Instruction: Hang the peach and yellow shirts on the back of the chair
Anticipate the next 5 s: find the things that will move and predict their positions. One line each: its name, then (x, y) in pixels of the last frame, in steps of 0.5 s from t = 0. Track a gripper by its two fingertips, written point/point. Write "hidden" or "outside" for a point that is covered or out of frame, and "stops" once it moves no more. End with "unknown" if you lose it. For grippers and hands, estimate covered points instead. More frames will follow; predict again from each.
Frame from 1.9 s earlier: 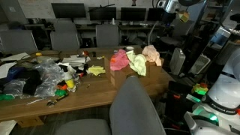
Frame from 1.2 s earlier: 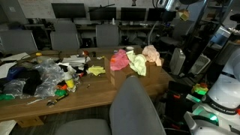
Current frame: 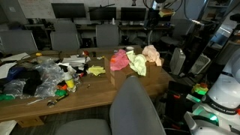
peach printed shirt: (152, 55) (152, 55) (152, 55) (152, 55) (152, 55) (152, 55) (152, 55) (152, 51) (153, 42) (153, 33) (151, 30)
gripper: (152, 31)/(146, 33) (152, 36)/(145, 37) (153, 40)/(146, 41) (155, 46)/(147, 46) (155, 50)/(146, 51) (155, 51)/(147, 52) (154, 52)/(150, 52) (152, 50)/(152, 50) (154, 36)/(154, 36) (158, 16)/(157, 16) (159, 6)/(159, 6)

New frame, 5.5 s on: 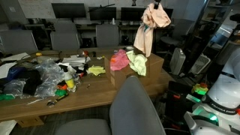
peach printed shirt: (150, 27) (148, 35) (147, 39) (151, 43) (149, 46) (144, 49) (141, 54) (139, 61) (142, 67) (143, 73) (142, 77)
gripper: (156, 9)/(156, 9) (154, 16)/(153, 16) (155, 18)/(156, 18) (161, 20)/(161, 21) (159, 23)/(160, 23) (152, 26)/(153, 26) (148, 33)/(149, 34) (147, 41)/(148, 41) (152, 48)/(153, 49) (156, 57)/(157, 57) (154, 64)/(155, 65)

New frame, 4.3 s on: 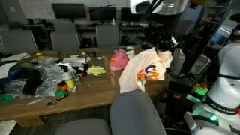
peach printed shirt: (144, 70) (143, 75) (141, 80) (141, 83) (140, 85) (139, 86) stops
gripper: (155, 53)/(156, 54) (155, 61)/(156, 62) (151, 66)/(152, 66) (147, 70)/(148, 71) (146, 74)/(147, 75) (146, 76)/(146, 77) (143, 75)/(147, 78) (138, 69)/(148, 79) (135, 58)/(144, 69) (134, 46)/(141, 57) (136, 39)/(139, 47)

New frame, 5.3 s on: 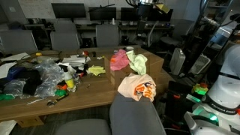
gripper: (138, 35)/(138, 40) (138, 34)/(136, 38) (139, 39)/(136, 44) (142, 44)/(139, 49) (144, 49)/(140, 53) (142, 53)/(138, 57) (142, 56)/(138, 60) stops

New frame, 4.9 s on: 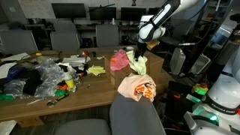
pale yellow shirt: (138, 63) (138, 63) (138, 61) (139, 50) (140, 37) (141, 32) (144, 34) (150, 40) (159, 46) (159, 50) (152, 54)
gripper: (142, 57)/(137, 61) (141, 59)/(138, 61) (141, 58)/(140, 58) (141, 45)/(141, 45) (143, 29)/(143, 29) (143, 22)/(143, 22) (146, 22)/(146, 22) (149, 27)/(149, 27) (159, 35)/(160, 35) (158, 35)/(159, 35) (147, 36)/(148, 36)

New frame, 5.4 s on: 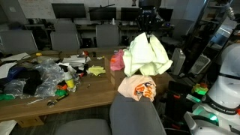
pale yellow shirt: (146, 57) (150, 68) (149, 74) (144, 76) (141, 77) (141, 78) (141, 78) (141, 78) (141, 80) stops
gripper: (146, 43)/(147, 43) (152, 58)/(153, 59) (152, 65)/(153, 65) (144, 67)/(144, 67) (138, 66)/(138, 67) (139, 68)/(139, 69) (140, 69)/(140, 70) (138, 69)/(138, 69) (137, 72)/(137, 73) (138, 74)/(138, 75) (136, 71)/(138, 76)

